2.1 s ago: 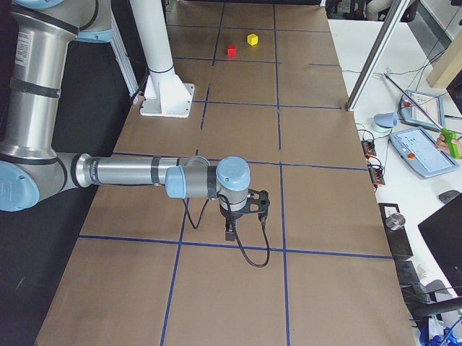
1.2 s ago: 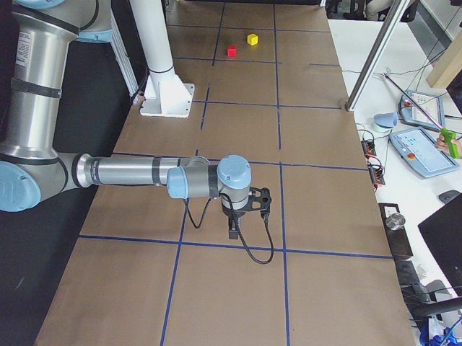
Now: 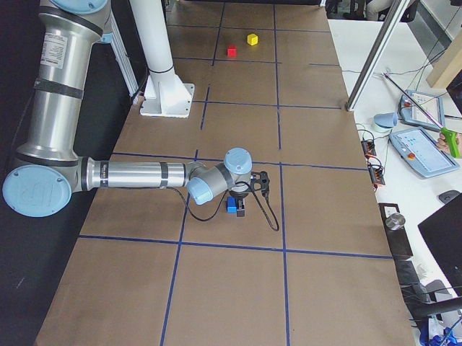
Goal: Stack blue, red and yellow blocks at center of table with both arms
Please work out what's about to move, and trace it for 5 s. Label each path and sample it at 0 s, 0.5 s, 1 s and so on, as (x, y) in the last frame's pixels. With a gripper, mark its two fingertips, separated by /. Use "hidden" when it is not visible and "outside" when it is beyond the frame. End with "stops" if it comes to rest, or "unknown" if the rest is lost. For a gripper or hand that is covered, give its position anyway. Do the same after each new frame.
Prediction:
blue block: (232, 205) (233, 204) (233, 204) (233, 203) (243, 164) (253, 120) (253, 109) (253, 102) stops
robot's right gripper: (238, 192)/(240, 212) (236, 191)/(237, 210) (235, 195)/(237, 214) (236, 197)/(237, 208) (249, 163)/(250, 173) (256, 117)/(256, 126) (258, 98)/(257, 105) (257, 96)/(255, 103) (254, 97)/(253, 103) stops

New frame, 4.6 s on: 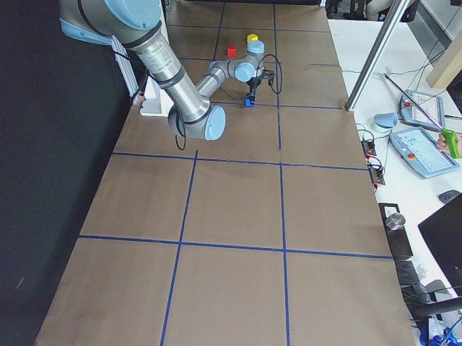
robot's left gripper: outside outside outside outside/(249, 2) (247, 19)/(244, 24) (237, 38)/(237, 45) (232, 43)/(231, 51) (229, 41)/(228, 49) (229, 43)/(228, 51) stops
robot's right gripper: (252, 97)/(252, 104) (253, 98)/(252, 105) (254, 92)/(253, 103) (258, 87)/(257, 99) (256, 92)/(254, 106) (255, 96)/(252, 111) stops

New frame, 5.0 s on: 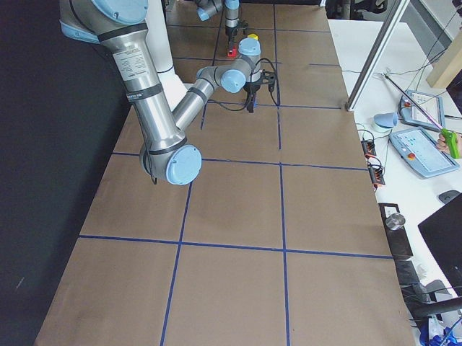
robot's left gripper: (230, 45)/(229, 53) (230, 47)/(230, 54) (230, 47)/(230, 52) (237, 59)/(237, 64) (244, 81)/(243, 86) (249, 89)/(248, 95) stops
robot's right gripper: (254, 97)/(251, 111) (253, 97)/(251, 111) (254, 96)/(251, 111) (255, 97)/(253, 111) (257, 103)/(255, 119) (257, 112)/(254, 127) stops

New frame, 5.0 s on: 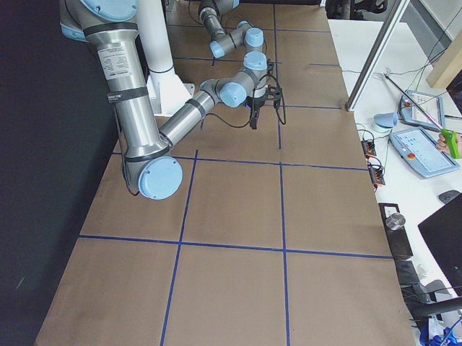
robot's left gripper: (251, 89)/(250, 98) (251, 83)/(250, 93) (258, 62)/(255, 70) (267, 40)/(260, 47) (266, 23)/(256, 28) (263, 23)/(255, 29) (257, 29)/(250, 34) (255, 33)/(247, 38) (254, 35)/(246, 40) stops

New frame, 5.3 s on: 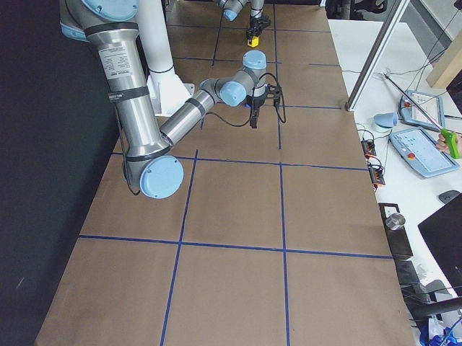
yellow block: (253, 41) hidden hidden (244, 71) hidden hidden hidden hidden hidden hidden hidden
robot's left gripper: (254, 40)/(249, 43) (259, 46)/(255, 49) (250, 64)/(247, 68) (244, 71)/(243, 76) (247, 79)/(247, 85) (251, 82)/(250, 88) stops
robot's right gripper: (257, 112)/(254, 127) (257, 112)/(254, 127) (259, 114)/(256, 130) (259, 120)/(257, 136) stops

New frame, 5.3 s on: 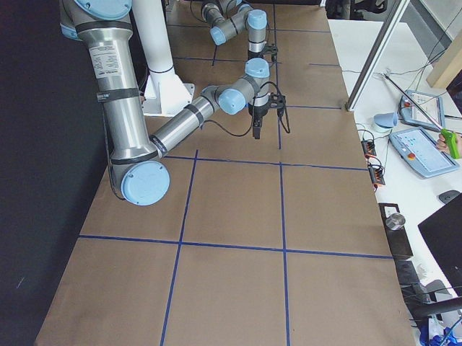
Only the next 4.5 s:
robot's left gripper: (254, 76)/(253, 86) (257, 56)/(255, 64) (260, 31)/(255, 38) outside/(256, 4) outside outside outside stops
robot's right gripper: (260, 122)/(257, 138) (261, 127)/(259, 143) (259, 151)/(259, 170) (247, 178)/(249, 200) (229, 199)/(232, 222) (227, 204)/(230, 228) (236, 204)/(239, 228) (239, 207)/(241, 231) (239, 207)/(242, 231) (238, 211)/(240, 235)

